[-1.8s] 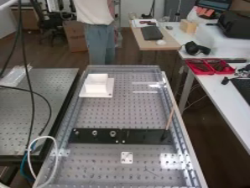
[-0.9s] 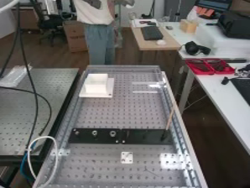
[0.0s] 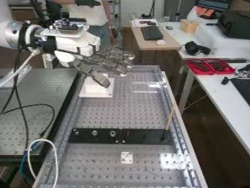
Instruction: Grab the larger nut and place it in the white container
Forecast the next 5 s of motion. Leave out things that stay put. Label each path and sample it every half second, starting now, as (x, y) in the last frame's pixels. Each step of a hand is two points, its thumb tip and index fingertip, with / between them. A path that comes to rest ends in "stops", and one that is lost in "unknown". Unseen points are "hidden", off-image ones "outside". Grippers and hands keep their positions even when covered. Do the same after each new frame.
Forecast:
five-fingered robot hand: (102, 57)/(116, 52) (91, 84)/(104, 81) (83, 108)/(95, 105) (88, 118)/(98, 115) (91, 123)/(100, 120) (93, 125)/(101, 122) (93, 128)/(101, 125) (94, 131)/(102, 129) stops
human hand in black glove on the left: (93, 6)/(100, 4) (90, 13)/(97, 11) (88, 20)/(95, 18) (91, 25)/(98, 24) (92, 28)/(99, 27) (93, 30)/(100, 29) (93, 32)/(100, 31) (94, 33)/(101, 33) stops
bare human hand on the right: (113, 40)/(113, 45) (107, 38)/(107, 43) (101, 37)/(102, 41) outside outside outside outside outside outside outside outside

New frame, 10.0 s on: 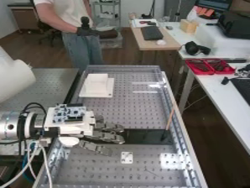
five-fingered robot hand: (93, 129)/(99, 127) (94, 131)/(100, 129) (94, 132)/(100, 130) (93, 132)/(99, 131) (93, 133)/(99, 131) (93, 133)/(99, 132) (93, 133)/(99, 132) (93, 133)/(99, 132) (95, 128)/(101, 126) (94, 104)/(100, 102) (89, 80)/(96, 77)
human hand in black glove on the left: (94, 33)/(101, 33) (94, 34)/(101, 34) (94, 35)/(101, 34) (94, 35)/(101, 35) (94, 35)/(101, 35) (94, 35)/(101, 35) (95, 36)/(102, 35) (95, 36)/(102, 35) (96, 30)/(103, 28) (94, 18)/(101, 16) (92, 12)/(99, 10)

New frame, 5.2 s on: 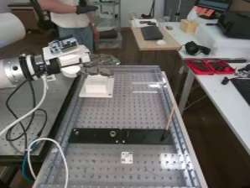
five-fingered robot hand: (87, 70)/(94, 68) (91, 73)/(98, 70) (94, 75)/(102, 72) (97, 75)/(106, 72) (99, 65)/(109, 61) (101, 55)/(112, 50) (112, 36)/(127, 30) (123, 36)/(145, 26) (124, 45)/(145, 38) (122, 40)/(143, 31) (115, 44)/(135, 36)
human hand in black glove on the left: (91, 10)/(98, 8) (92, 13)/(99, 11) (93, 16)/(100, 15) (93, 19)/(100, 18) outside outside outside outside outside outside outside
bare human hand on the right: (96, 39)/(97, 44) (96, 39)/(97, 43) (96, 38)/(97, 41) (98, 37)/(99, 40) (107, 36)/(109, 39) (116, 35)/(119, 38) (136, 25)/(142, 27) outside (141, 30)/(148, 31) (140, 28)/(147, 30) (142, 29)/(149, 30)

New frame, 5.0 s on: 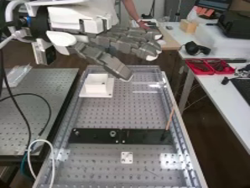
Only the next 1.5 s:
five-fingered robot hand: (115, 44)/(135, 36) (118, 39)/(137, 30) (117, 30)/(135, 21) (117, 26)/(135, 17)

